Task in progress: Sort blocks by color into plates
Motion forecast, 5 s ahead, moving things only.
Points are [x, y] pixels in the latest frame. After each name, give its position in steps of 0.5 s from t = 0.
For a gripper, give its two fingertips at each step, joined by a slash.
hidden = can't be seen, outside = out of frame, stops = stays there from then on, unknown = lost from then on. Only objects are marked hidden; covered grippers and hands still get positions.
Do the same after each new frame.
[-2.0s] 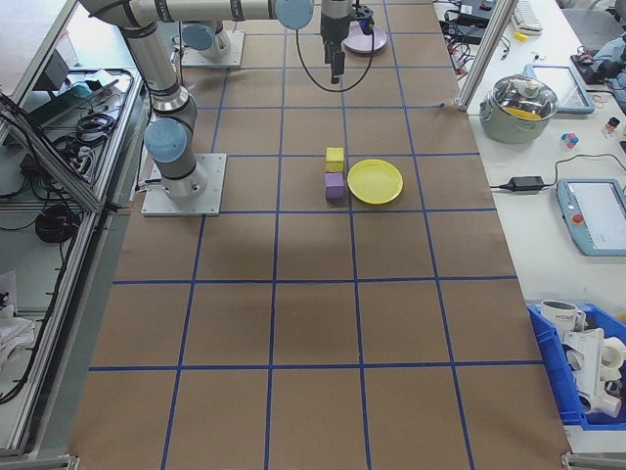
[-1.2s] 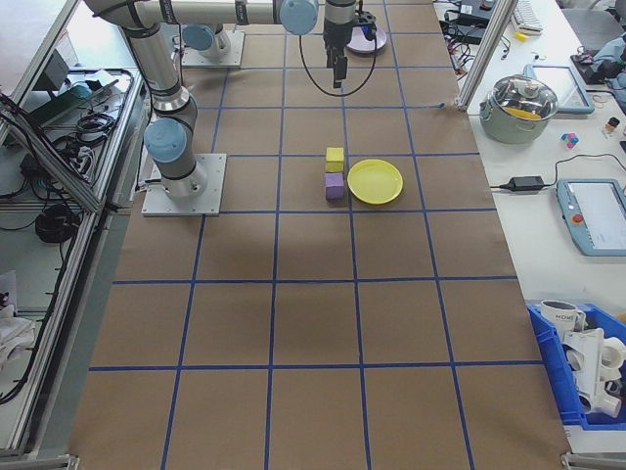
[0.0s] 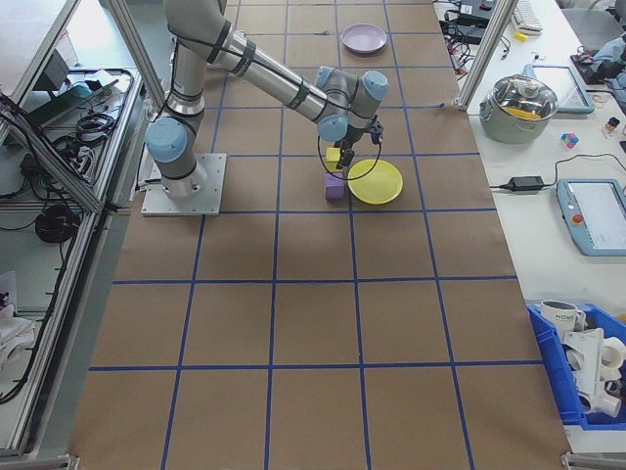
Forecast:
yellow block: [335, 160] [339, 158] [343, 155] [359, 147] [370, 163] [377, 175] stops
purple block: [335, 185] [335, 185] [335, 185] [335, 185] [335, 185] [335, 185] [335, 185] [335, 185] [334, 182] [332, 158] [330, 134]
right gripper: [339, 168]/[338, 155] [342, 165]/[342, 153] [346, 162]/[346, 150] [363, 153]/[362, 142] [373, 169]/[372, 157] [375, 178]/[375, 166] [363, 176]/[363, 162] [349, 184]/[349, 170] [336, 190]/[336, 175] [333, 166]/[333, 152] [331, 141]/[331, 129]

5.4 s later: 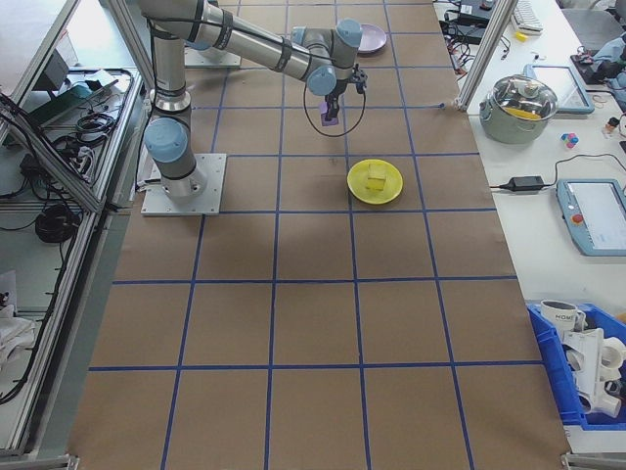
purple block: [329, 115] [325, 93] [323, 78] [323, 82] [323, 86] stops
right gripper: [329, 121]/[329, 111] [326, 99]/[326, 89] [326, 84]/[326, 75] [335, 88]/[335, 79] [344, 92]/[344, 83] [340, 83]/[340, 74] [333, 70]/[333, 62] [325, 66]/[325, 58] stops
left gripper: outside outside outside outside outside outside [323, 38]/[323, 31] [322, 59]/[322, 52] [322, 83]/[322, 74] [322, 87]/[323, 77] [323, 91]/[324, 81]

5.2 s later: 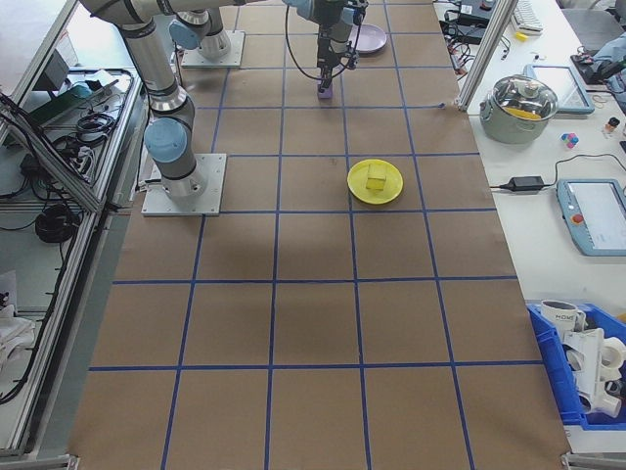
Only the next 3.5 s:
purple block: [325, 87] [337, 63] [350, 38] [362, 15] [365, 27] [366, 32] stops
left gripper: [323, 92]/[324, 82] [335, 68]/[336, 58] [347, 44]/[348, 34] [359, 22]/[360, 12] [359, 27]/[359, 18] stops

